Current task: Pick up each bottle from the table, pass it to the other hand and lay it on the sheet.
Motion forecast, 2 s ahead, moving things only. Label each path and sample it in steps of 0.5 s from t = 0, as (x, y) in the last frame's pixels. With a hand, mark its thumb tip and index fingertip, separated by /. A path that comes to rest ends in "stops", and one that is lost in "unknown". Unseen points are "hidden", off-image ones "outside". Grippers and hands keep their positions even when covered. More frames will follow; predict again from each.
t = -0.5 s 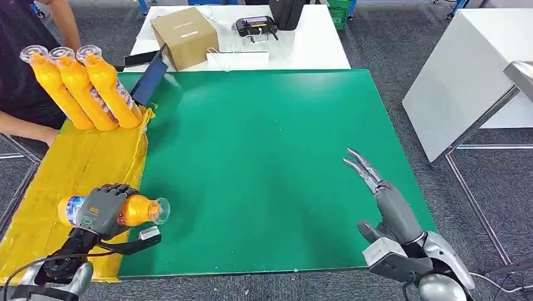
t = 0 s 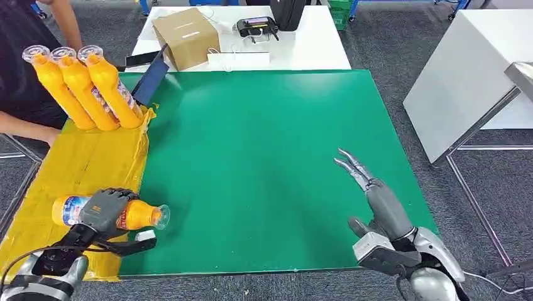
orange juice bottle: (109, 213) (122, 207) (112, 211) (109, 212) (107, 214)
left robot hand: (127, 229)/(138, 199) (149, 225)/(155, 178) (150, 216)/(146, 170) (133, 192)/(138, 144) (115, 169)/(132, 119)
right robot hand: (351, 220)/(335, 160) (356, 223)/(339, 164) (348, 221)/(332, 169) (334, 211)/(327, 149) (322, 200)/(323, 129)
human hand: (66, 133)/(67, 145) (67, 133)/(68, 145) (67, 132)/(68, 143) (74, 160)/(68, 178) (81, 190)/(68, 213)

